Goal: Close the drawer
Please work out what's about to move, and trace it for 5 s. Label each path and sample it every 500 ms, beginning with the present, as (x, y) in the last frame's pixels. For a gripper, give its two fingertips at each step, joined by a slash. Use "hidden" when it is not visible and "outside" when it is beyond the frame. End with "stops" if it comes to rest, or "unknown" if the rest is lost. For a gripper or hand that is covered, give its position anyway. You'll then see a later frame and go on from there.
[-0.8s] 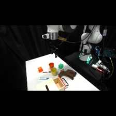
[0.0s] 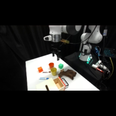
wooden drawer with red front and black handle: (59, 84) (59, 84) (59, 84) (59, 84) (59, 84) (59, 84) (58, 84) (55, 85) (53, 86) stops
black robot gripper: (53, 56)/(58, 60) (58, 63)/(64, 68) (62, 69)/(67, 74) (64, 74)/(68, 79) (64, 80)/(66, 82) (64, 82)/(64, 84) (62, 83)/(62, 84) (59, 84)/(60, 85) (57, 86)/(58, 87) (57, 84)/(58, 85) (58, 80)/(59, 81)

